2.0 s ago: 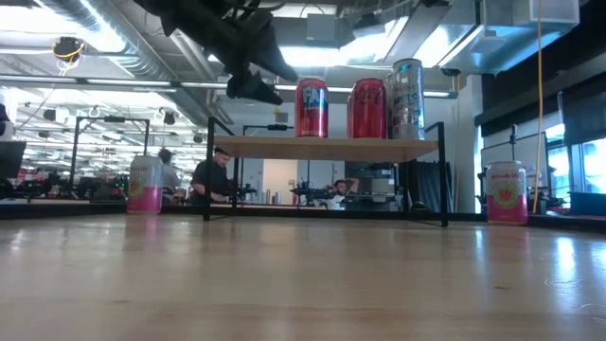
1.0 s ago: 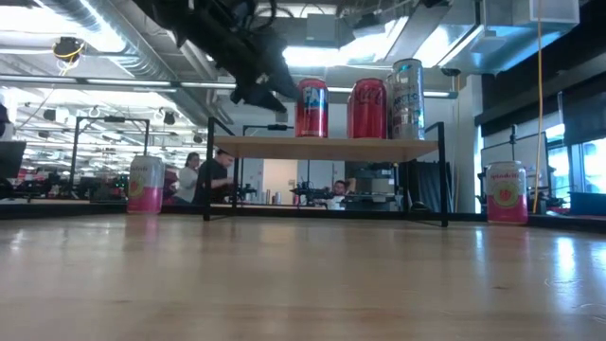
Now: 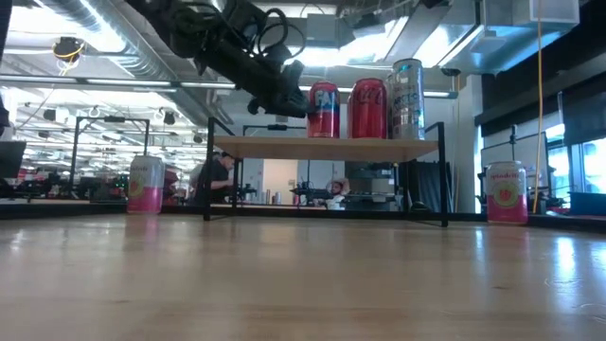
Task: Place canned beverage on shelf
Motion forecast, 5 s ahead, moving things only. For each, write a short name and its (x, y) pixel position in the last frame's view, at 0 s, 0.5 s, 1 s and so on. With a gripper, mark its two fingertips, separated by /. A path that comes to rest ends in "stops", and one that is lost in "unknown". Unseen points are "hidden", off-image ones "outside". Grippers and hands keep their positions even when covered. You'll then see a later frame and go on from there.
red Fanta can: hidden hidden hidden hidden hidden hidden hidden hidden hidden (322, 2) (298, 2)
robot's left gripper: (306, 114)/(313, 111) (302, 72)/(308, 66) (278, 55)/(281, 45) (273, 48)/(276, 36) (273, 47)/(276, 35) (272, 48)/(276, 35) (273, 48)/(276, 36) (273, 47)/(276, 34) (280, 9)/outside (283, 11)/outside (279, 15)/(277, 1)
robot's right gripper: outside/(426, 7) outside/(427, 7) outside/(483, 31) outside outside outside outside outside outside outside outside

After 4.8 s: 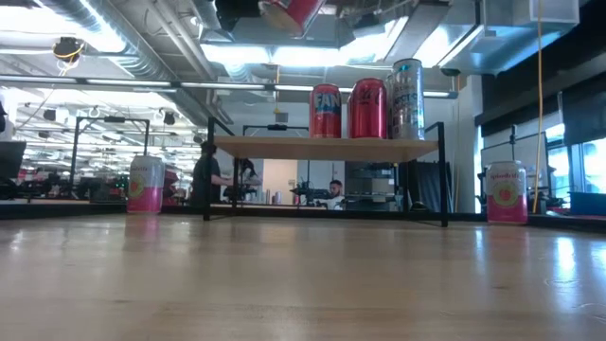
red Fanta can: (297, 2) (298, 1) (315, 15) (322, 51) (322, 73) (320, 91) (320, 103) (321, 100) (319, 97) (319, 105) (320, 105)
robot's left gripper: (279, 15)/outside (280, 15)/(277, 1) (232, 16)/(229, 6) (204, 1)/outside (205, 2)/outside (205, 2)/outside outside outside outside outside (206, 10)/outside
robot's right gripper: outside outside outside/(315, 5) (314, 38)/(317, 48) (309, 78)/(306, 83) (311, 90)/(308, 92) (311, 95)/(310, 96) (309, 92)/(310, 93) (314, 82)/(315, 84) (317, 75)/(320, 77) outside/(325, 17)

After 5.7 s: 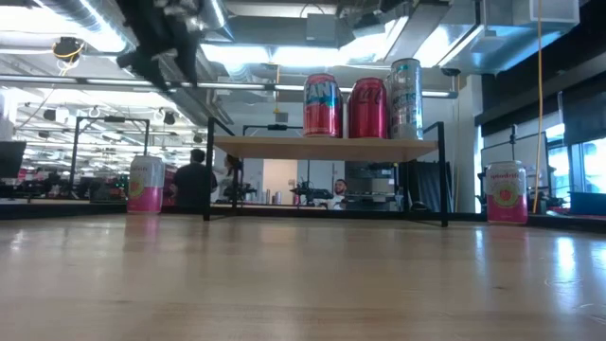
pink and white Spindrift can: (145, 185) (145, 185) (145, 185) (148, 184) (151, 184) (178, 118) (209, 50) (232, 34) (256, 17) (259, 46) (269, 88)
robot's left gripper: (173, 94)/(198, 87) (151, 141)/(178, 141) (144, 150)/(169, 158) (141, 165)/(165, 171) (145, 169)/(167, 170) (156, 107)/(176, 105) (206, 35)/(223, 19) (238, 14)/outside (252, 6)/outside (245, 32)/(263, 18) (261, 79)/(283, 73)
robot's right gripper: outside/(383, 11) outside/(391, 26) outside/(390, 29) (404, 1)/(390, 30) (400, 2)/(387, 29) (395, 0)/(381, 26) (365, 18)/(359, 37) (299, 18)/(299, 22) (290, 25)/(290, 25) (319, 20)/(319, 20) (366, 30)/(366, 30)

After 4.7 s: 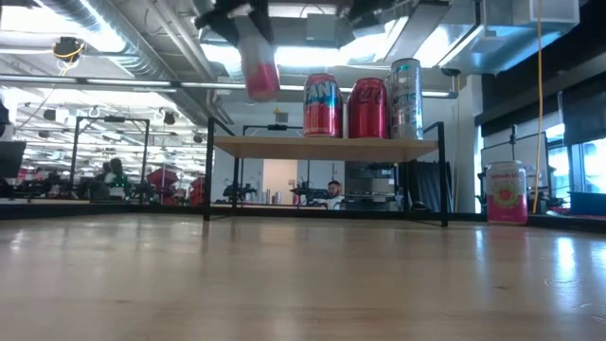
pink and white Spindrift can: (259, 67) (276, 102) (278, 105) (281, 108) stops
robot's left gripper: (249, 51)/(269, 42) (266, 86)/(288, 80) (272, 98)/(293, 92) (271, 99)/(295, 92) (273, 98)/(301, 86) (271, 82)/(293, 67) (261, 52)/(280, 37) (245, 41)/(262, 28) (249, 39)/(264, 25) stops
robot's right gripper: (347, 21)/(347, 21) (368, 31)/(368, 31) (368, 32)/(368, 32) (370, 32)/(370, 32) (371, 30)/(371, 30) (371, 31)/(371, 31) (370, 21)/(370, 21) (441, 59)/(441, 59) (471, 108)/(480, 107) (470, 137)/(505, 132) (482, 157)/(513, 145)

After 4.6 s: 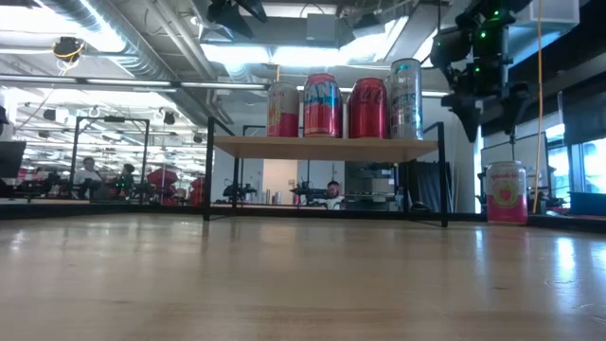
pink and white Spindrift can: (507, 193) (507, 193) (506, 193) (506, 193) (504, 192) (501, 191) (508, 178) (509, 147) (446, 113) (360, 116) (325, 146)
robot's left gripper: (254, 36)/(266, 20) (254, 36)/(266, 21) (256, 35)/(268, 19) (257, 33)/(270, 18) (257, 33)/(270, 18) (257, 33)/(270, 17) (257, 33)/(270, 18) (257, 33)/(272, 14) (261, 20)/outside (216, 2)/outside (150, 38)/outside
robot's right gripper: (472, 142)/(507, 134) (482, 159)/(513, 146) (485, 171)/(515, 154) (492, 189)/(521, 171) (488, 180)/(518, 171) (473, 187)/(503, 178) (491, 175)/(513, 168) (497, 140)/(516, 141) (447, 90)/(451, 110) (342, 90)/(350, 104) (297, 130)/(310, 139)

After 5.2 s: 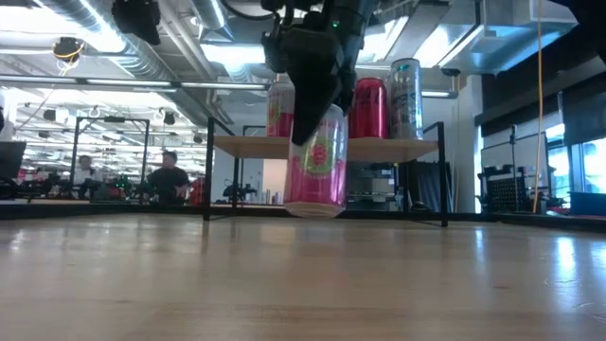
pink and white Spindrift can: (316, 160) (308, 173) (305, 178) (305, 178) (305, 178) (305, 178) (305, 178) (306, 139) (309, 74) (278, 81) (259, 85)
robot's left gripper: (157, 44)/outside (166, 36)/outside (184, 24)/outside (261, 44)/outside (289, 116)/(336, 92) (288, 134)/(334, 118) (288, 146)/(335, 133) (291, 187)/(331, 181) (307, 94)/(339, 76) (263, 70)/(283, 61) (266, 92)/(281, 83)
robot's right gripper: (299, 143)/(312, 150) (295, 143)/(311, 151) (303, 100)/(316, 120) (426, 11)/(401, 45) (500, 46)/(471, 79) (515, 52)/(486, 85) (511, 51)/(482, 83) (510, 50)/(482, 83) (506, 52)/(480, 83) (474, 56)/(462, 79) (452, 62)/(454, 84)

